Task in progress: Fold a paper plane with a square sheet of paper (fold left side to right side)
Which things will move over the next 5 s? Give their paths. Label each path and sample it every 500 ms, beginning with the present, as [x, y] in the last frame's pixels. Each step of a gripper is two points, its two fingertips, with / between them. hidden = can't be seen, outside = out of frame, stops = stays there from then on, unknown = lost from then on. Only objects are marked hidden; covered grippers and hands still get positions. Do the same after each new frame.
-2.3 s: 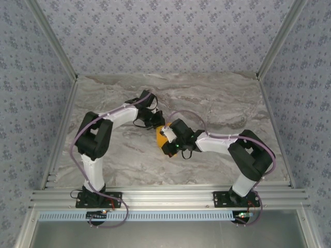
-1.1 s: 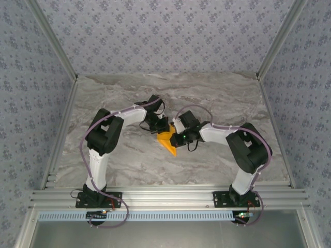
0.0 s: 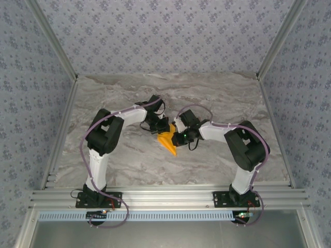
robot's left gripper: [168, 133]/[168, 133] [168, 133]/[168, 133] [168, 133]/[168, 133] [168, 133]/[168, 133] [162, 124]/[162, 124] [168, 139]/[168, 139] [166, 142]/[166, 142] stops
robot's right gripper: [173, 143]/[173, 143] [173, 143]/[173, 143] [173, 142]/[173, 142] [173, 143]/[173, 143] [172, 144]/[173, 144] [172, 144]/[173, 144] [172, 144]/[173, 144] [172, 144]/[173, 144] [173, 138]/[177, 138] [167, 154]/[170, 154] [169, 155]/[171, 155]

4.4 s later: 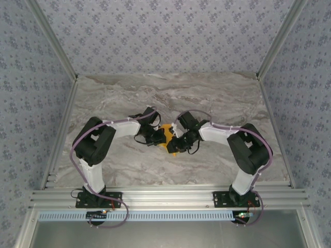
robot's left gripper: [165, 144]/[165, 144] [165, 144]/[165, 144] [165, 144]/[165, 144] [165, 144]/[165, 144] [165, 144]/[165, 144] [165, 142]/[165, 142] [170, 147]/[170, 147] [168, 149]/[168, 149] [165, 147]/[165, 147] [154, 138]/[154, 138] [154, 134]/[154, 134]

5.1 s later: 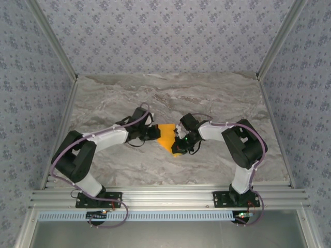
robot's left gripper: [159, 135]/[159, 135] [165, 142]/[165, 142] [165, 142]/[165, 142] [161, 138]/[163, 138] [150, 136]/[157, 133] [154, 141]/[161, 137] [162, 137]/[166, 136] [163, 135]/[167, 133] stops
robot's right gripper: [173, 155]/[173, 155] [173, 155]/[173, 155] [175, 157]/[175, 157] [179, 156]/[182, 156] [171, 142]/[175, 141] [174, 142]/[174, 142] [174, 141]/[177, 141] [172, 144]/[179, 140] [166, 151]/[174, 147] [168, 150]/[174, 146] [170, 149]/[172, 148]

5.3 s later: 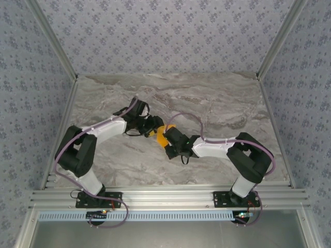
robot's left gripper: [156, 132]/[163, 126] [152, 137]/[158, 133] [161, 139]/[166, 135] [163, 140]/[169, 136] [163, 140]/[169, 136] [163, 140]/[169, 136] [163, 140]/[169, 136] [163, 140]/[169, 136] [163, 140]/[169, 136] [166, 133]/[169, 131] [170, 134]/[173, 132]
robot's right gripper: [169, 150]/[170, 149] [169, 150]/[170, 150] [170, 150]/[171, 150] [171, 150]/[172, 150] [170, 147]/[175, 147] [170, 138]/[175, 140] [171, 140]/[172, 140] stops

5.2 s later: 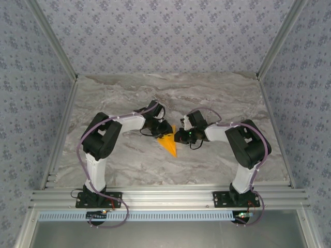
robot's left gripper: [170, 136]/[172, 134] [169, 136]/[170, 135] [169, 136]/[170, 136] [169, 136]/[170, 136] [169, 136]/[170, 136] [169, 136]/[170, 136] [169, 137]/[170, 136] [169, 137]/[170, 136] [169, 137]/[170, 136] [169, 136]/[170, 136] [172, 143]/[172, 143]
robot's right gripper: [174, 141]/[174, 141] [173, 138]/[177, 139] [166, 146]/[170, 147] [167, 152]/[170, 153] [167, 153]/[170, 154] [168, 155]/[171, 156] [170, 161]/[173, 162] [172, 150]/[172, 150] [172, 152]/[173, 152] stops

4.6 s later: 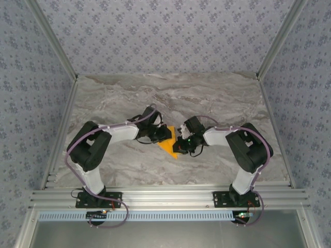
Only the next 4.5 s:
orange paper sheet: [168, 139] [168, 139] [168, 139] [168, 139] [169, 140] [169, 140] [169, 141] [170, 141] [170, 139] [173, 121]
robot's left gripper: [171, 138]/[171, 138] [172, 144]/[172, 144] [172, 143]/[172, 143] [166, 131]/[166, 131] [158, 117]/[158, 117] [152, 120]/[156, 118] [162, 136]/[166, 133] [166, 133]/[171, 131] [171, 130]/[171, 130] [175, 109]/[175, 109]
robot's right gripper: [173, 153]/[173, 153] [173, 153]/[173, 153] [173, 153]/[174, 153] [174, 153]/[174, 153] [174, 153]/[174, 153] [170, 143]/[175, 144] [176, 135]/[183, 136] [182, 135]/[189, 136] [185, 135]/[194, 138] [185, 125]/[191, 131]

